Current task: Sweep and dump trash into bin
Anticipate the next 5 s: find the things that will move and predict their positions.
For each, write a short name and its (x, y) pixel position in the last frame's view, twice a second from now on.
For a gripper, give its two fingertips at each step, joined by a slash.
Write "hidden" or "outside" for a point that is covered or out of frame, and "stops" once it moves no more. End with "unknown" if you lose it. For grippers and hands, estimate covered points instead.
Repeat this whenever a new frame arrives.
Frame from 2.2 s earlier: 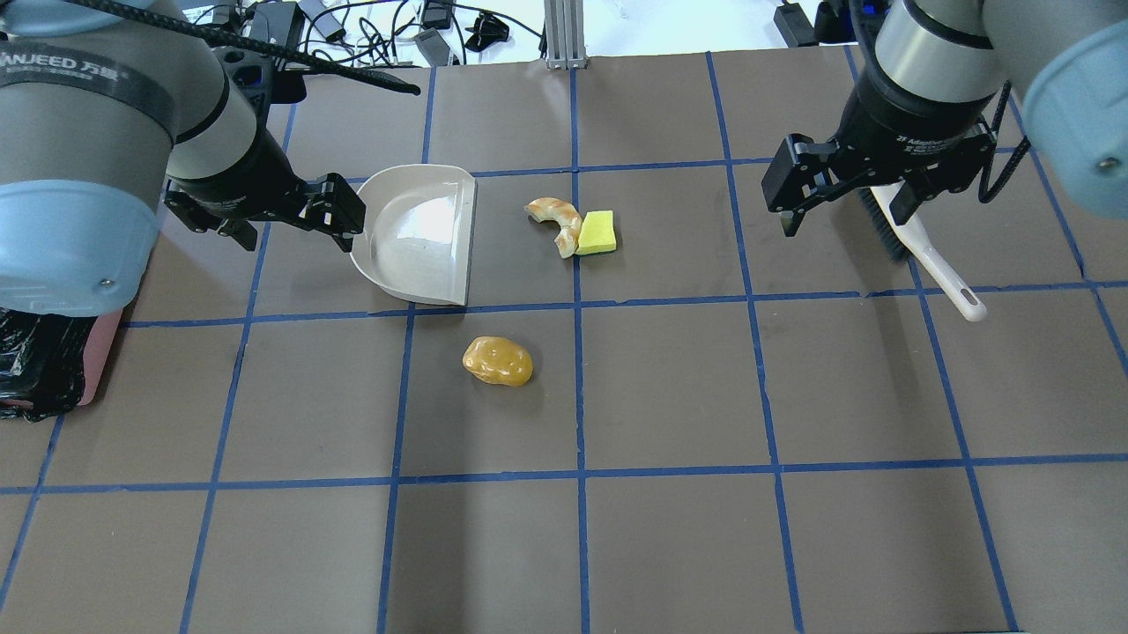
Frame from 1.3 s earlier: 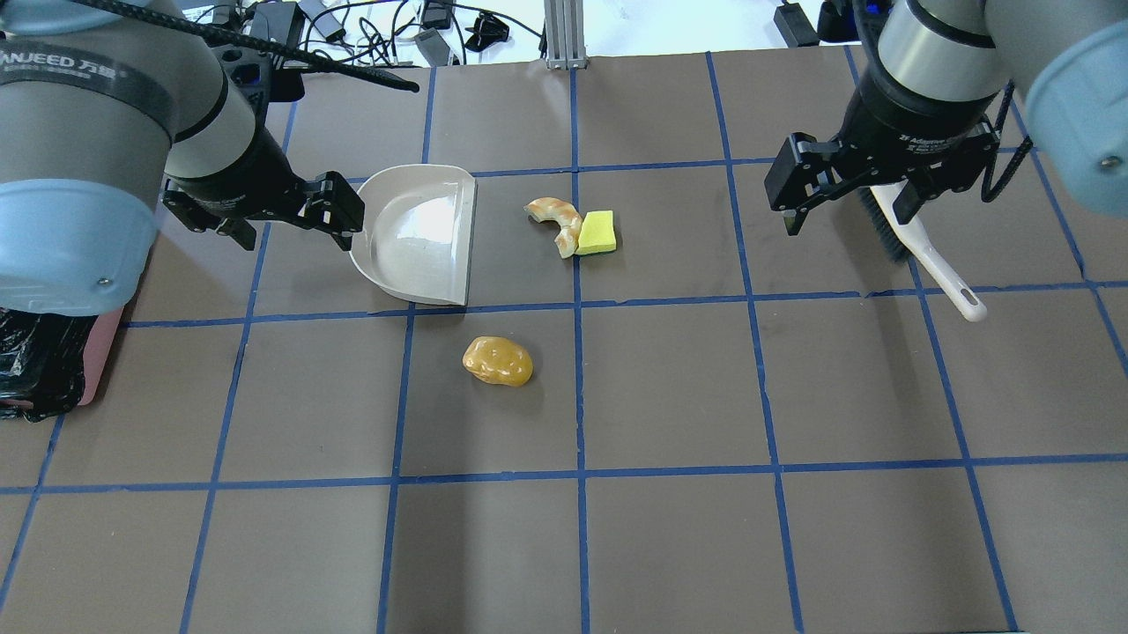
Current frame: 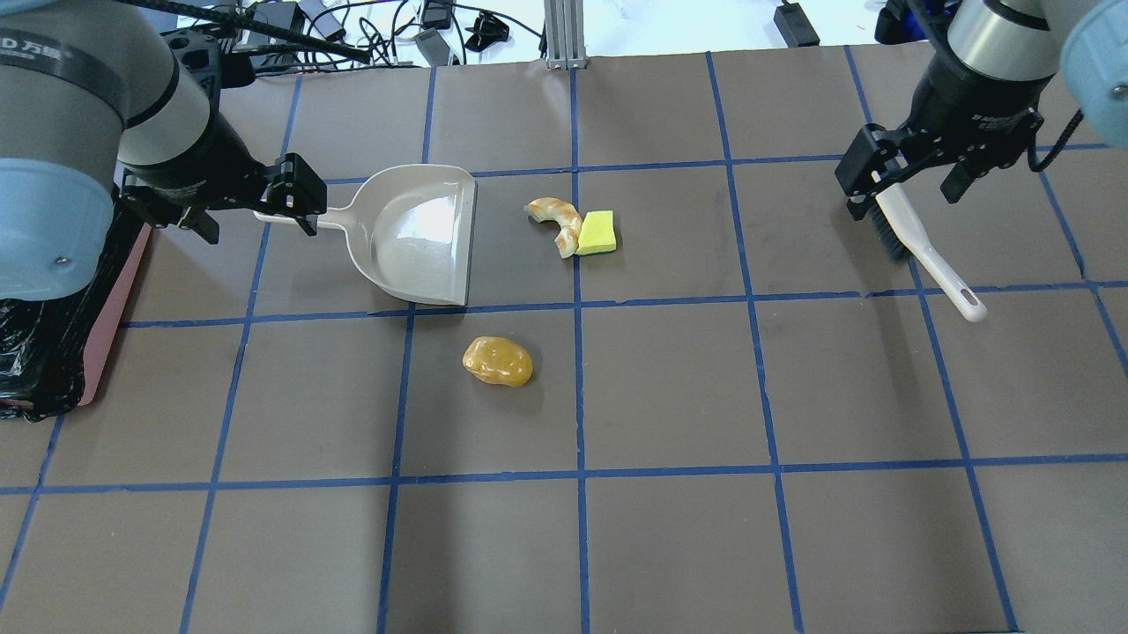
robot's left gripper: (223, 237)/(312, 229) (208, 239)/(297, 224) (210, 240)/(298, 224) (211, 239)/(299, 224) (212, 236)/(300, 221) (213, 233)/(300, 215) (229, 209)/(302, 167) (234, 197)/(278, 137) (241, 192)/(256, 127) (245, 216)/(254, 158) (249, 240)/(260, 190)
robot's right gripper: (855, 213)/(941, 198) (894, 199)/(974, 180) (924, 226)/(996, 207) (939, 253)/(1009, 234) (945, 258)/(1011, 239) (939, 266)/(1003, 248) (922, 287)/(984, 270) (919, 295)/(980, 277) (924, 301)/(980, 285) (930, 303)/(976, 290) (933, 304)/(971, 293)

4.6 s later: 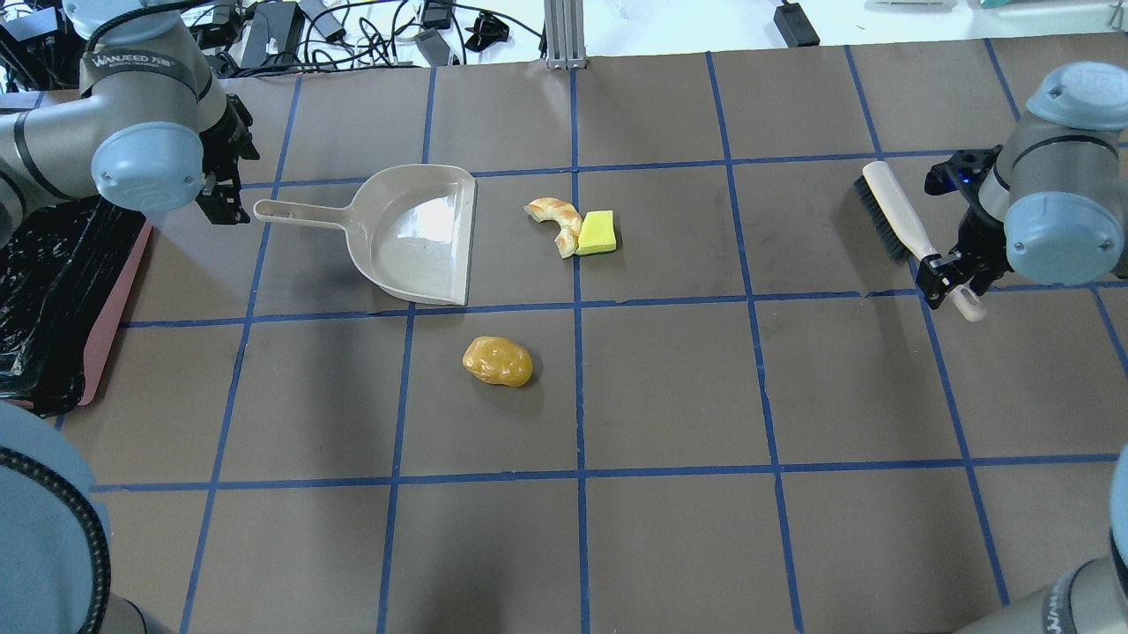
beige dustpan: (402, 231) (402, 231) (402, 231) (402, 231) (402, 231) (402, 231) (411, 223) (418, 218) (425, 218) (438, 217) (448, 217)
white hand brush with black bristles: (913, 232) (913, 232) (913, 232) (913, 233) (914, 233) (923, 226) (922, 217) (905, 210) (863, 210) (826, 215) (779, 222)
robot's left gripper: (244, 221)/(252, 164) (248, 238)/(260, 189) (250, 227)/(262, 182) (258, 224)/(269, 183) (265, 229)/(275, 193) (274, 224)/(280, 201) (280, 219)/(284, 202) (289, 213)/(293, 195) (297, 210)/(301, 193) (313, 209)/(317, 192) (324, 211)/(328, 194)
robot's right gripper: (931, 303)/(974, 291) (934, 304)/(970, 294) (936, 302)/(968, 293) (938, 302)/(964, 294) (943, 301)/(961, 296) (953, 294)/(972, 288) (960, 283)/(979, 277) (933, 281)/(952, 276) (883, 281)/(903, 277) (834, 287)/(853, 285) (790, 296)/(810, 296)

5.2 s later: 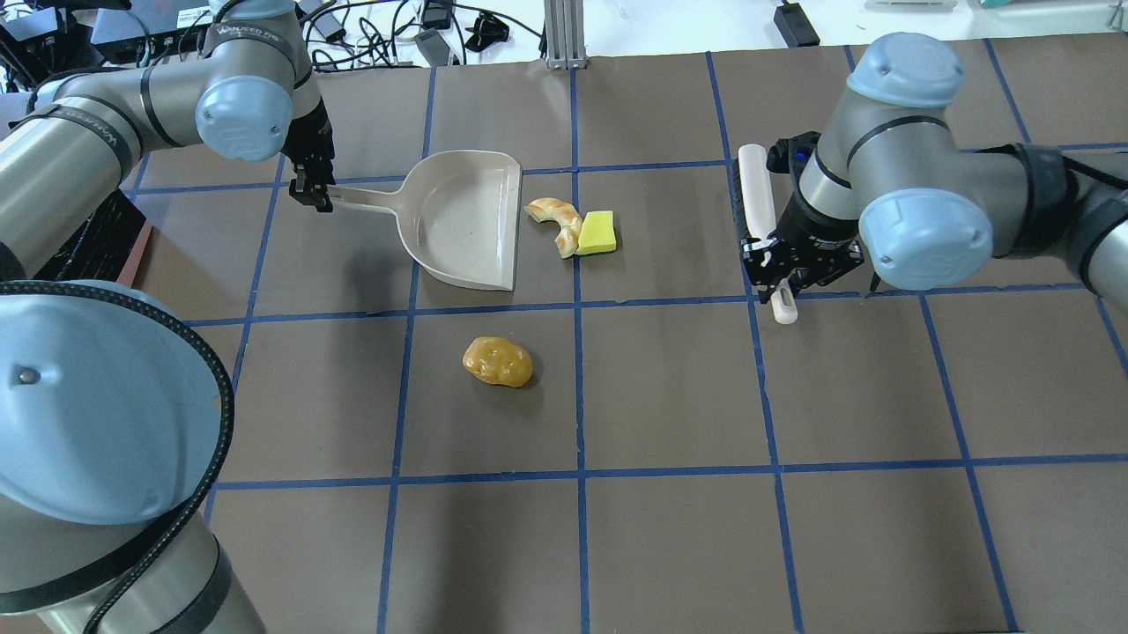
white hand brush with black bristles: (761, 225) (711, 213) (664, 198) (633, 219) (631, 238) (608, 245) (586, 251) (555, 249) (528, 245) (524, 240) (519, 234)
curved croissant: (557, 222) (557, 222) (557, 222) (557, 222) (556, 221) (547, 216) (537, 210) (512, 202) (490, 195) stops
yellow sponge piece: (598, 232) (598, 232) (598, 232) (598, 232) (596, 232) (578, 232) (559, 232) (532, 229) (508, 225) (501, 223) (494, 221)
robot's right gripper: (765, 297)/(785, 298) (709, 283)/(728, 284) (660, 266)/(679, 267) (622, 285)/(641, 286) (627, 305)/(646, 307) (613, 317)/(632, 318) (583, 320)/(602, 322) (549, 316)/(567, 317) (519, 313)/(537, 315) (502, 308)/(520, 312) (496, 304)/(515, 308)

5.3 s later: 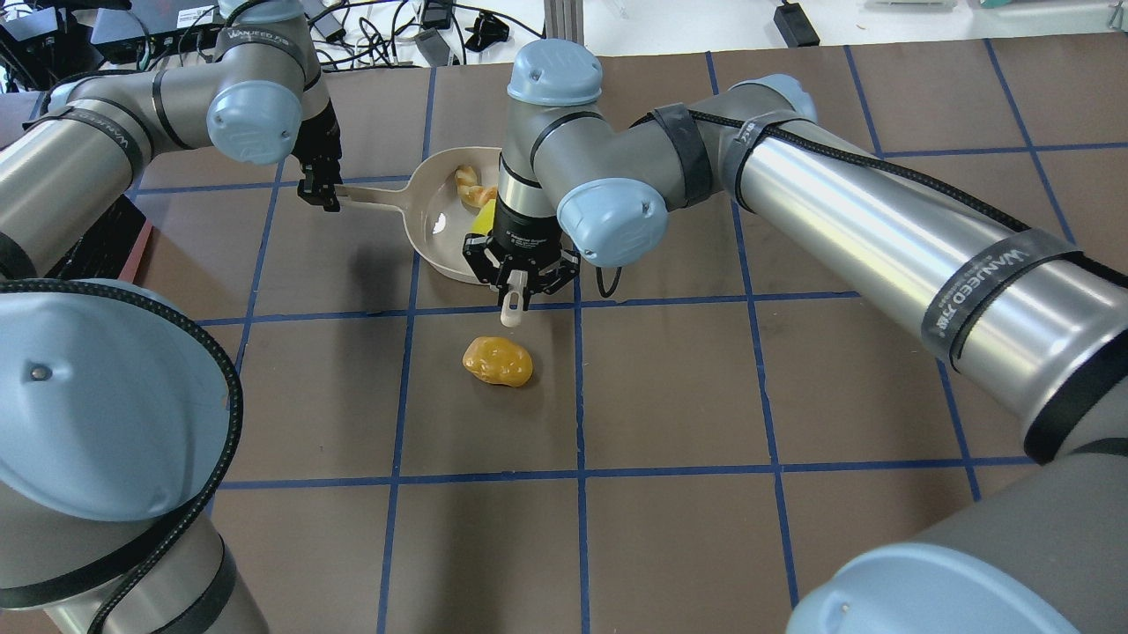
beige dustpan: (457, 213) (446, 223) (432, 236) (421, 255) (412, 275) (403, 295) (386, 320) (378, 334) (376, 335) (376, 337) (383, 348)
white hand brush with black bristles: (516, 231) (557, 263) (604, 310) (612, 344) (609, 375) (606, 406) (596, 418) (577, 423) (559, 425) (549, 425) (536, 424)
curved croissant: (483, 192) (476, 200) (466, 211) (458, 229) (451, 251) (444, 272) (430, 295) (423, 307) (419, 306) (418, 306) (426, 317)
yellow sponge piece: (490, 220) (481, 232) (467, 250) (456, 270) (447, 291) (438, 312) (421, 338) (414, 351) (414, 349) (415, 348) (424, 358)
robot's left gripper: (333, 210)/(336, 193) (324, 203)/(328, 185) (302, 201)/(309, 183) (291, 203)/(299, 185) (251, 207)/(262, 188) (267, 236)/(278, 217) (259, 259)/(272, 239) (245, 286)/(258, 266) (239, 299)/(249, 278) (241, 306)/(250, 285) (250, 328)/(259, 306)
robot's right gripper: (504, 302)/(524, 306) (559, 312)/(579, 313) (605, 371)/(626, 372) (635, 440)/(657, 439) (619, 471)/(642, 472) (603, 485)/(626, 486) (591, 486)/(613, 488) (571, 492)/(592, 494) (551, 493)/(572, 495) (539, 494)/(560, 496) (523, 493)/(544, 495)

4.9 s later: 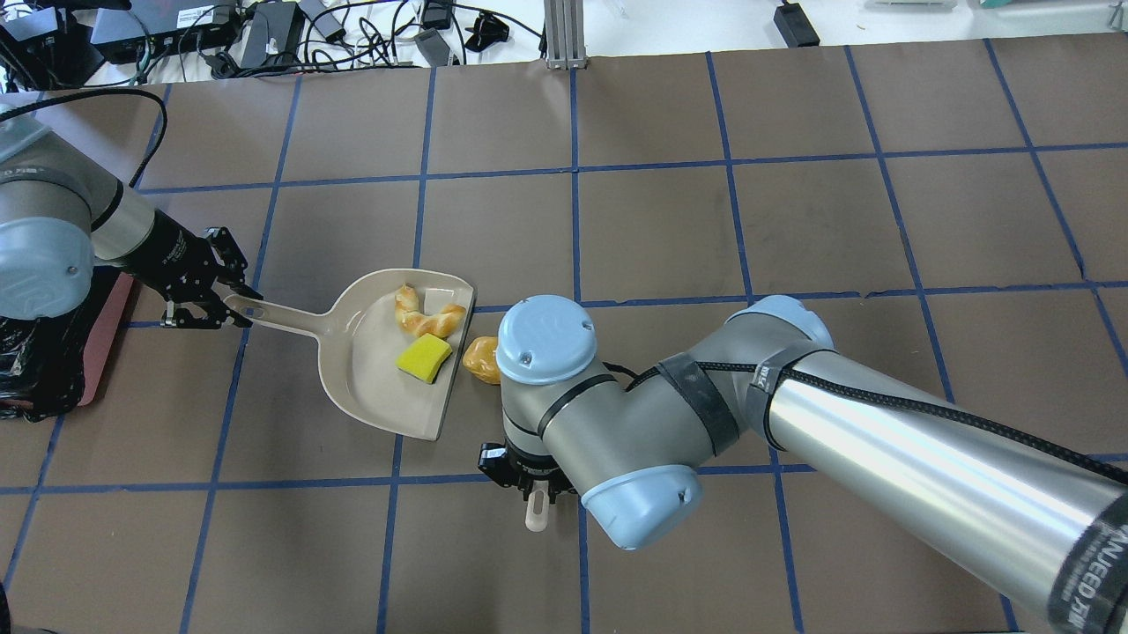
beige dustpan: (384, 347) (381, 350) (382, 353) (381, 356) (378, 354) (374, 350) (372, 346) (372, 337) (366, 330) stops
white hand brush with black bristles: (543, 426) (514, 417) (478, 403) (446, 388) (441, 382) (472, 374) (523, 354) (582, 306) (669, 262) (761, 222) (842, 195)
curved croissant: (426, 317) (423, 319) (414, 322) (408, 320) (404, 317) (404, 314) (404, 311) (403, 304) (396, 295) stops
yellow sponge piece: (425, 358) (422, 361) (398, 367) (363, 374) (355, 371) (353, 368) (351, 364) (351, 357) (346, 352) stops
golden potato: (497, 361) (481, 358) (442, 354) hidden hidden hidden (393, 349) (391, 341) (384, 333) stops
robot's right gripper: (530, 494)/(551, 496) (499, 484)/(520, 487) (456, 469)/(476, 473) (413, 454)/(433, 459) (407, 449)/(427, 454) (439, 452)/(460, 456) (505, 428)/(526, 430) (579, 384)/(601, 384) (668, 340)/(690, 338) (776, 296)/(798, 294) (860, 272)/(881, 269)

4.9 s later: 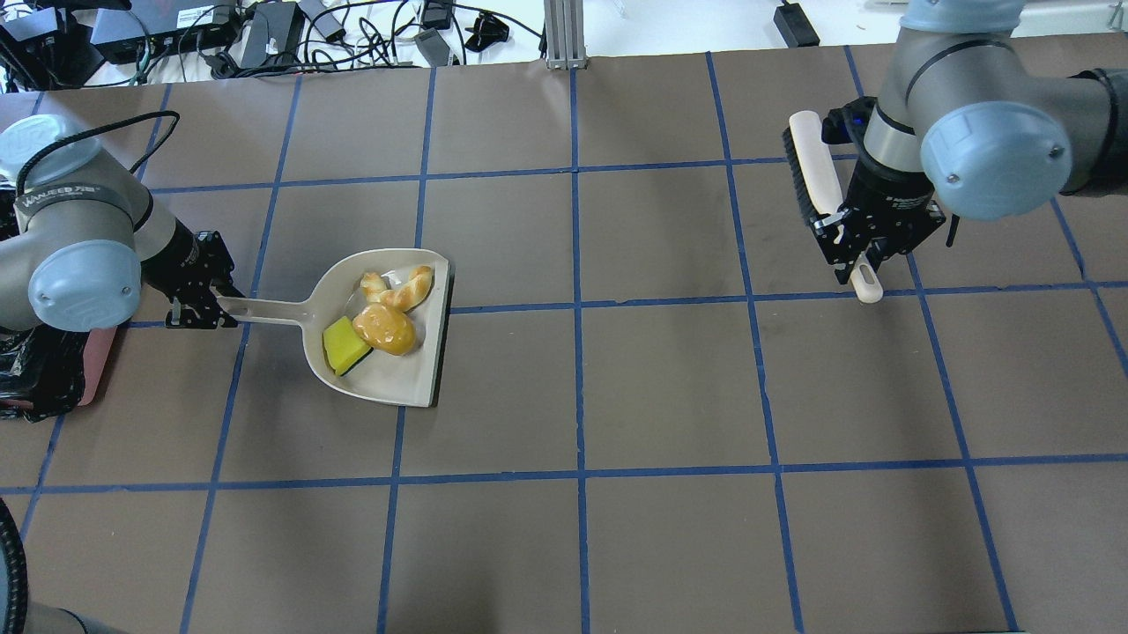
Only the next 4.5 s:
beige dustpan: (368, 324) (368, 324) (368, 321) (367, 322) (367, 322) (365, 317) (353, 311) (316, 302) (279, 293) (237, 286)
white hand brush with black bristles: (827, 199) (883, 184) (894, 187) (900, 205) (899, 219) stops
curved croissant: (398, 292) (400, 293) (402, 289) (400, 290) (400, 290) (398, 286) (388, 275) (355, 264) (322, 253) (284, 243)
yellow sponge piece: (347, 345) (347, 342) (347, 336) (344, 338) (344, 338) (344, 334) (335, 323) (298, 315) (260, 307) (218, 300)
golden potato: (386, 329) (389, 330) (389, 326) (385, 327) (384, 327) (386, 323) (379, 314) (342, 305) (305, 296) (263, 288)
robot's left gripper: (234, 327)/(240, 304) (239, 324)/(245, 299) (244, 307)/(246, 298) (233, 316)/(240, 289) (231, 318)/(242, 283) (242, 311)/(249, 291) (233, 295)/(240, 275) (233, 284)/(241, 264) (186, 284)/(195, 263) (94, 272)/(105, 250)
robot's right gripper: (840, 279)/(862, 276) (905, 260)/(926, 256) (908, 261)/(928, 259) (911, 277)/(931, 276) (909, 291)/(929, 290) stops

